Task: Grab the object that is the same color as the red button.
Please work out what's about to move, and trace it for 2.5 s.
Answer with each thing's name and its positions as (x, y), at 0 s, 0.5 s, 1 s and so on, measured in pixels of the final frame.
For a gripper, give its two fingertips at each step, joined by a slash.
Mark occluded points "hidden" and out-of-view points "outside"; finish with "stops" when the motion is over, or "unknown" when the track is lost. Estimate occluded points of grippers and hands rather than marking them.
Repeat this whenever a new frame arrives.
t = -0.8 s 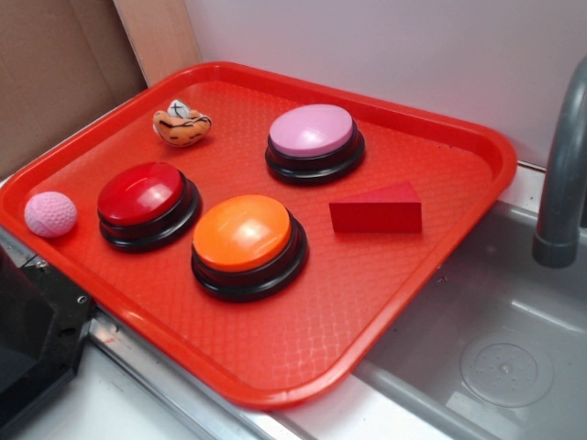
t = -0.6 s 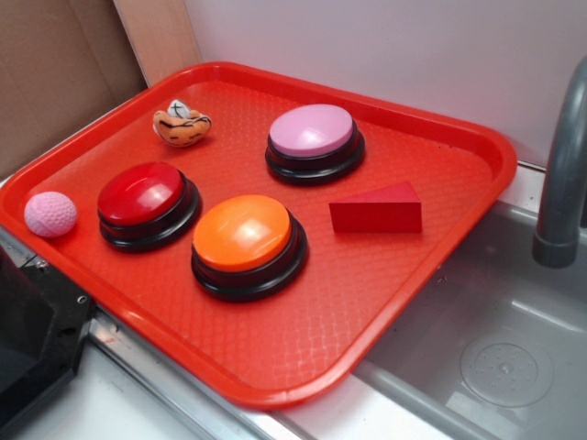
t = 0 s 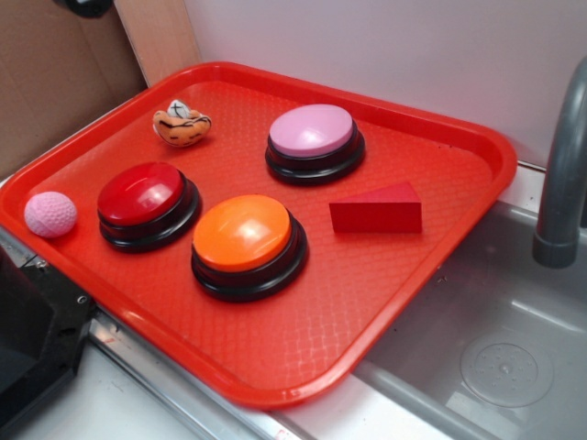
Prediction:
red triangular block: (380, 210) (380, 210) (380, 210) (380, 210) (380, 209) (346, 187)
black robot gripper: (94, 15)/(87, 0) (266, 92)/(251, 34) (351, 184)/(338, 112) (385, 258)/(377, 178) (391, 253)/(385, 202) (363, 225)/(356, 178)

